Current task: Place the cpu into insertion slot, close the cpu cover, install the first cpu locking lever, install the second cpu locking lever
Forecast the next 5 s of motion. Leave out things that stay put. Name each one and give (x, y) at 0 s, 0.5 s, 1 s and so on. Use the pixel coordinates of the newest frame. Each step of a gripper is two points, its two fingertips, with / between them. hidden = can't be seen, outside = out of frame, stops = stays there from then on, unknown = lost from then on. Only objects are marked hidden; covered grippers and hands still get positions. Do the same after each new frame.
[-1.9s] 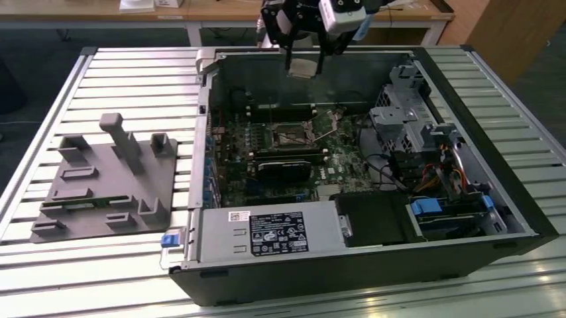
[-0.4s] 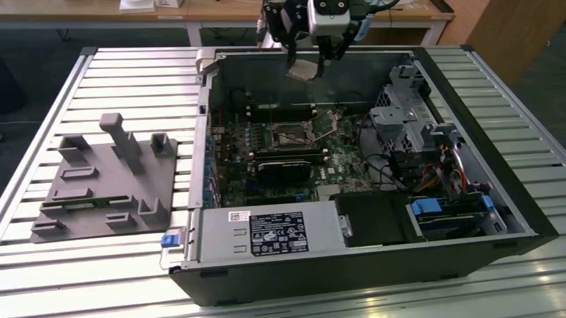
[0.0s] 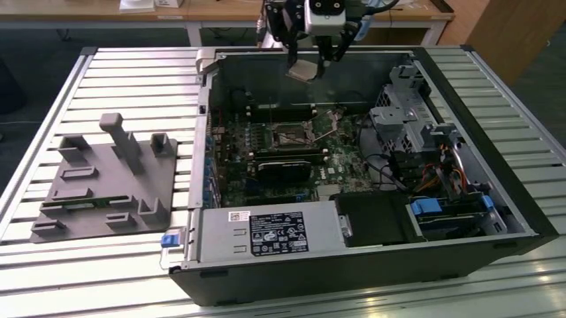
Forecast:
gripper: (317, 82)/(293, 73) (317, 83)/(294, 73) (317, 85)/(296, 74) (317, 86)/(297, 74) (317, 88)/(298, 75) (317, 89)/(300, 75) (316, 91)/(301, 76) (316, 93)/(303, 78) (315, 95)/(304, 79) stops

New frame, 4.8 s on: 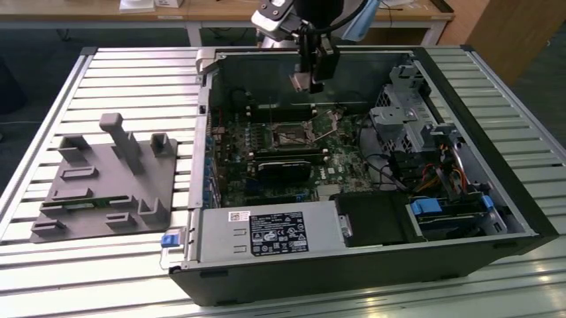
silver CPU chip: (306, 80) (306, 82) (306, 85) (305, 88) (305, 92) (304, 93) (303, 95) (303, 97) (302, 99) stops
gripper: (313, 98)/(306, 82) (313, 100)/(306, 83) (311, 102)/(305, 85) (311, 106)/(305, 89) (310, 109)/(304, 92) (310, 110)/(304, 94) (310, 112)/(304, 95) (309, 114)/(304, 97) (309, 116)/(303, 99) stops

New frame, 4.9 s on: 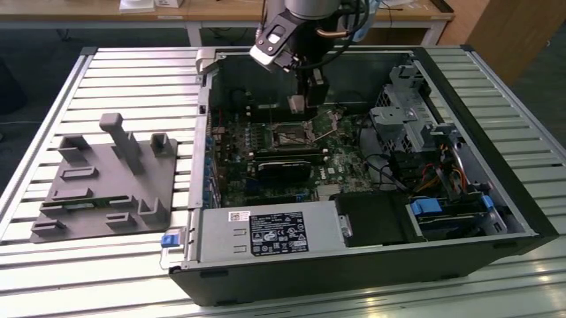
silver CPU chip: (302, 102) (302, 104) (301, 106) (301, 108) (301, 109) (300, 110) (300, 111) (299, 112) (299, 112) stops
gripper: (308, 119)/(303, 103) (308, 121)/(303, 104) (308, 122)/(302, 105) (307, 124)/(302, 107) (307, 125)/(301, 109) (307, 126)/(301, 110) (306, 127)/(301, 111) (306, 126)/(300, 110) (304, 127)/(299, 111) (303, 130)/(298, 114) (301, 132)/(296, 116)

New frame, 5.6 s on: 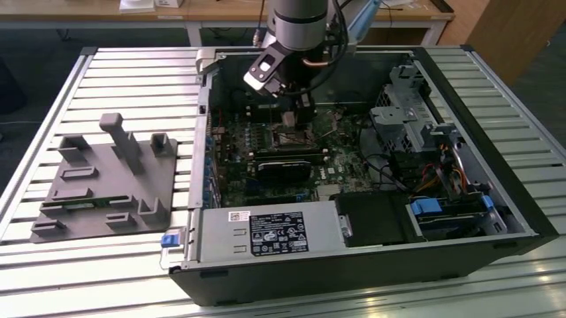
silver CPU chip: (294, 118) (294, 119) (294, 121) (293, 122) (293, 123) (293, 125) (293, 126) (292, 127) stops
gripper: (299, 134)/(295, 118) (299, 135)/(295, 120) (299, 136)/(295, 120) (299, 136)/(295, 120) (299, 137)/(294, 121) (298, 139)/(294, 123) (296, 141)/(293, 125) (296, 142)/(293, 126) (296, 143)/(292, 127) stops

